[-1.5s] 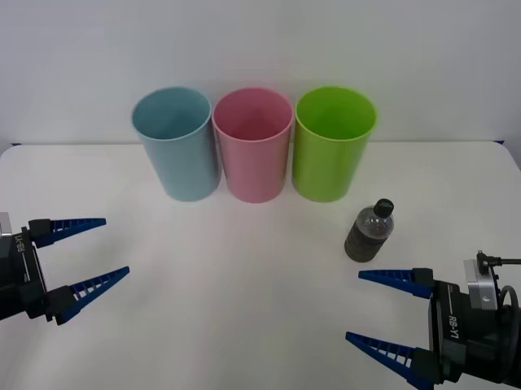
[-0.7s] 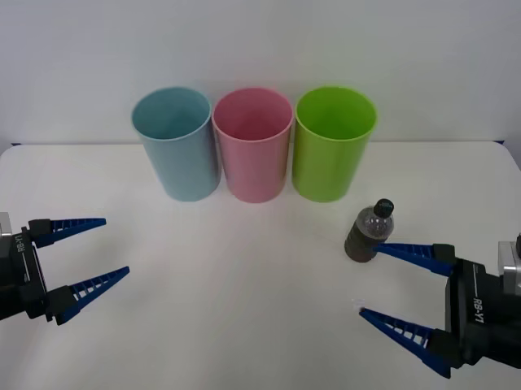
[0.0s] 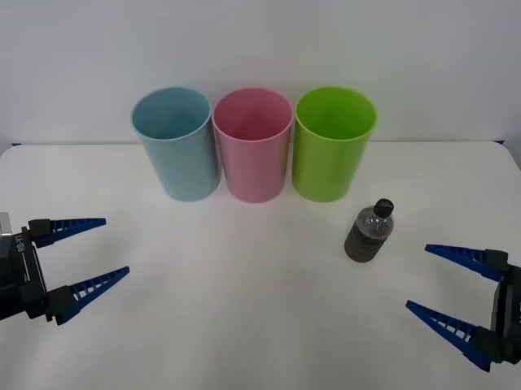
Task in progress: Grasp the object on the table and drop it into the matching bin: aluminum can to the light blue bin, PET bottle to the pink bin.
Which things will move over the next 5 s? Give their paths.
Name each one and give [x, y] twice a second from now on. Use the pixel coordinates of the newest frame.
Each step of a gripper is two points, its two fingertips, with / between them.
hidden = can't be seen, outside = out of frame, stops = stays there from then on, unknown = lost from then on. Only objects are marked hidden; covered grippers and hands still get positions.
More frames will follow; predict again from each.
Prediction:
PET bottle with black cap: [369, 232] [369, 232] [369, 232] [369, 232] [369, 232] [369, 232] [369, 231] [369, 231] [370, 226] [373, 213] [375, 200]
right gripper: [425, 248]/[406, 303] [423, 250]/[399, 297] [421, 252]/[392, 291] [416, 252]/[382, 283] [397, 239]/[363, 267] [380, 227]/[346, 252] [376, 224]/[346, 244] [371, 220]/[345, 235] [369, 212]/[345, 226] [370, 199]/[344, 215] [371, 186]/[342, 205]

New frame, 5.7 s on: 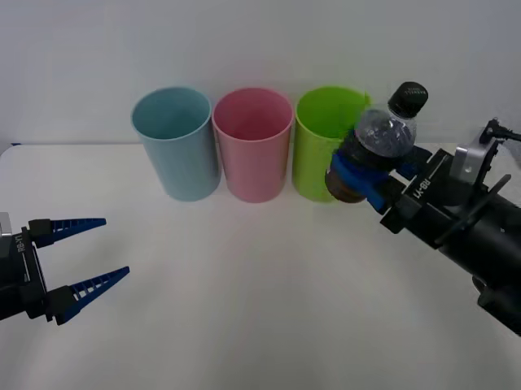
PET bottle with black cap: [374, 146] [331, 97] [284, 61] [252, 57] [252, 62] [251, 86] [247, 136] [251, 149] stops
right gripper: [365, 132]/[334, 154] [324, 90]/[295, 104] [282, 58]/[256, 69] [253, 55]/[227, 65] [254, 58]/[229, 69] [259, 58]/[226, 71] [265, 54]/[217, 72] [275, 54]/[229, 75] [314, 76]/[272, 107] [371, 140]/[333, 183] [397, 195]/[360, 236]

